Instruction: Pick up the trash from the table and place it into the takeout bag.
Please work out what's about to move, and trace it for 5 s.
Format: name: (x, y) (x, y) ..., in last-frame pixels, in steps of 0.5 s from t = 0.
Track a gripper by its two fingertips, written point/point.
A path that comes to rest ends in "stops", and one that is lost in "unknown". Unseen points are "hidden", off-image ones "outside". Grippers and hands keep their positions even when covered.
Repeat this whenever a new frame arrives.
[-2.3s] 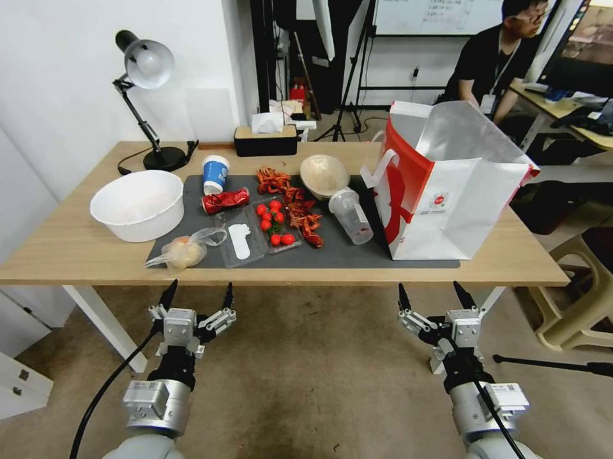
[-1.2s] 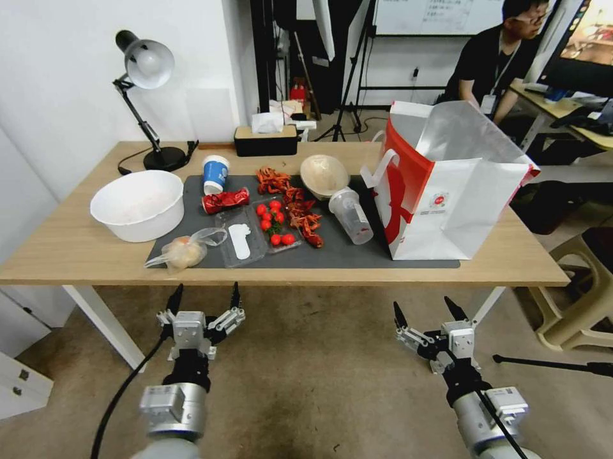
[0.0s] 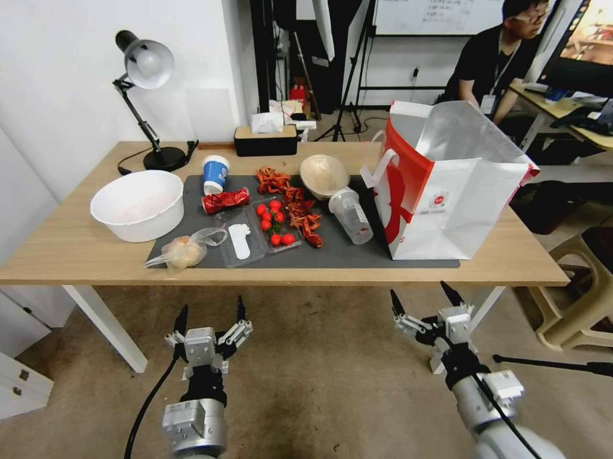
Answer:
clear plastic cup: (351, 215) (351, 215) (351, 215) (351, 215) (351, 215) (351, 215) (351, 215) (351, 215) (351, 215) (354, 213) (356, 202)
robot's left gripper: (189, 306)/(240, 298) (183, 308)/(234, 299) (176, 310)/(228, 300) (171, 311)/(223, 300) (172, 310)/(225, 299) (172, 311)/(224, 299) (170, 311)/(222, 299) stops
robot's right gripper: (441, 283)/(392, 291) (373, 251)/(335, 269) (346, 222)/(308, 237) (360, 206)/(320, 214) (372, 198)/(332, 202) (374, 200)/(335, 203) (374, 205)/(336, 209) (370, 209)/(334, 214) (370, 212)/(334, 216) (363, 215)/(341, 217) (354, 208)/(345, 209)

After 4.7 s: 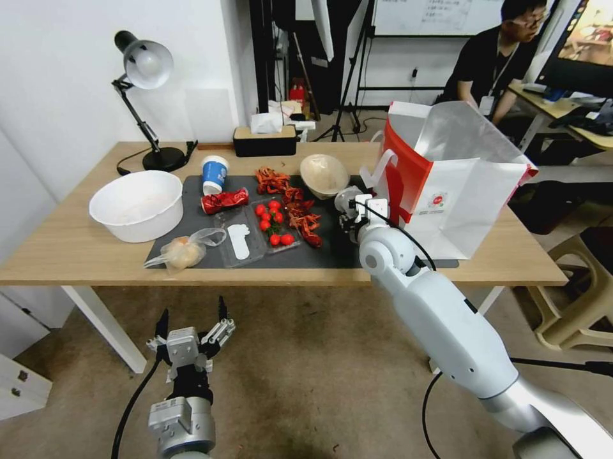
clear plastic cup: (355, 212) (356, 195) (374, 176) (456, 84) (461, 110) hidden hidden hidden hidden hidden hidden
robot's right gripper: (360, 216)/(344, 217) (353, 198)/(347, 198) (362, 181)/(361, 181) (446, 84)/(444, 85) (471, 108)/(451, 108) (487, 119)/(438, 122) (487, 114)/(433, 118) (446, 135)/(393, 145) (428, 180)/(378, 192) (444, 245)/(393, 250) (419, 251)/(372, 259)

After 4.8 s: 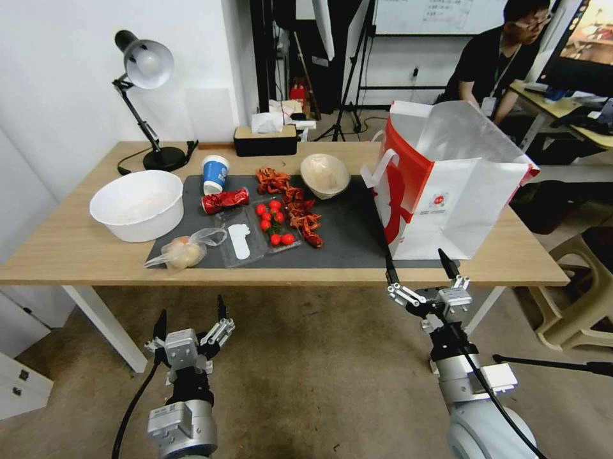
robot's right gripper: (437, 251)/(387, 258) (379, 234)/(335, 245) (334, 208)/(293, 217) (322, 190)/(283, 188) (331, 195)/(294, 186) (339, 196)/(304, 182) (342, 192)/(309, 175) (349, 190)/(318, 174) (357, 197)/(327, 180) (356, 202)/(327, 185) (349, 202)/(327, 188)

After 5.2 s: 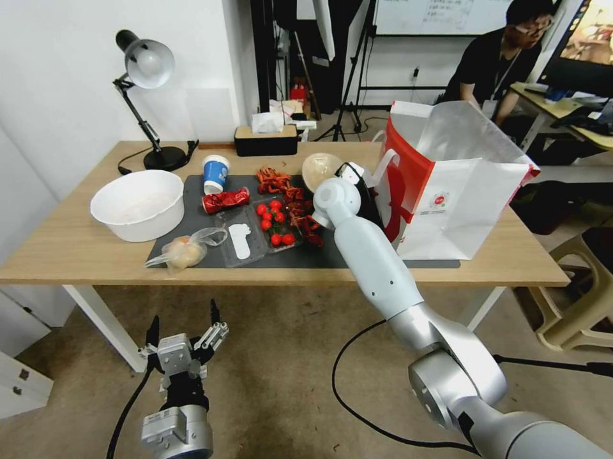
beige paper bowl: (326, 176) (322, 176) (308, 164) (336, 100) (408, 70) (447, 79) hidden hidden hidden hidden hidden
robot's right gripper: (344, 201)/(327, 191) (331, 194)/(327, 191) (325, 173)/(324, 173) (331, 122)/(330, 122) (414, 77)/(413, 76) (481, 95)/(467, 92) (483, 111)/(441, 103) (443, 90)/(391, 86) (404, 152)/(356, 162) (400, 172)/(353, 185) (395, 169)/(347, 186)

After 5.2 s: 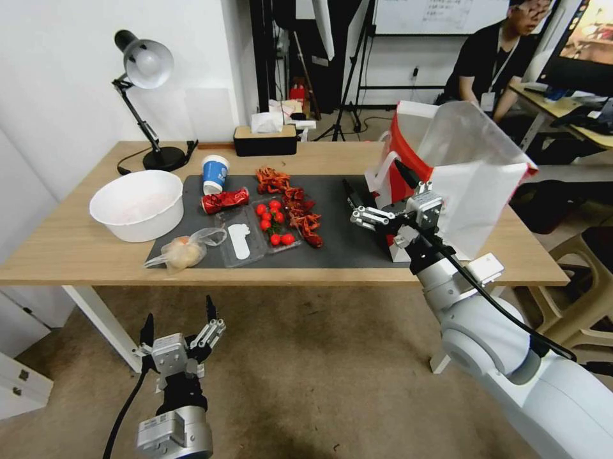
robot's left gripper: (153, 315)/(208, 297) (152, 314)/(207, 296) (154, 313)/(210, 296) (158, 313)/(213, 297) (158, 313)/(213, 296) (155, 308)/(210, 292) (131, 297)/(188, 280) (129, 270)/(179, 260) (151, 245)/(194, 244) (163, 250)/(203, 248) (168, 253)/(198, 251)
robot's right gripper: (396, 162)/(345, 181) (414, 188)/(362, 201) (444, 244)/(391, 247) (447, 268)/(394, 268) (440, 284)/(388, 282) (432, 290)/(380, 288) (422, 281)/(372, 282) stops

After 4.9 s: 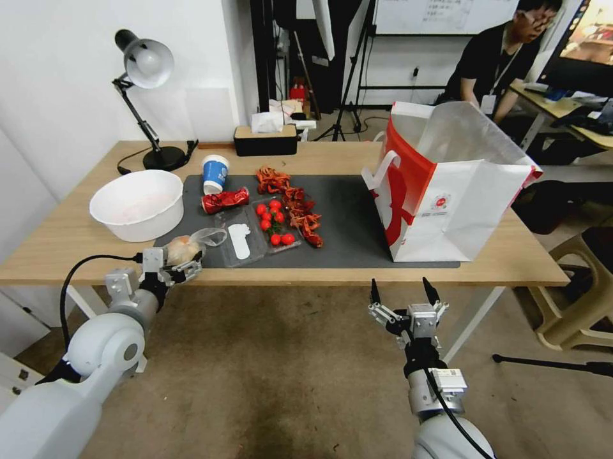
small plastic bag with food: (187, 250) (186, 245) (286, 172) (387, 99) (452, 69) (463, 102) (466, 112) hidden hidden hidden hidden
robot's left gripper: (167, 254)/(199, 251) (180, 243)/(192, 242) (215, 160)/(218, 160) (334, 82)/(336, 83) (453, 58)/(456, 59) (450, 101)/(460, 111) (443, 92)/(473, 121) (414, 80)/(456, 109) (281, 131)/(323, 145) (176, 199)/(227, 204) (136, 231)/(191, 226)
robot's right gripper: (423, 279)/(374, 281) (423, 280)/(374, 281) (424, 277)/(374, 279) (426, 283)/(376, 285) (431, 288)/(381, 289) (431, 289)/(381, 290) (430, 289)/(380, 290) stops

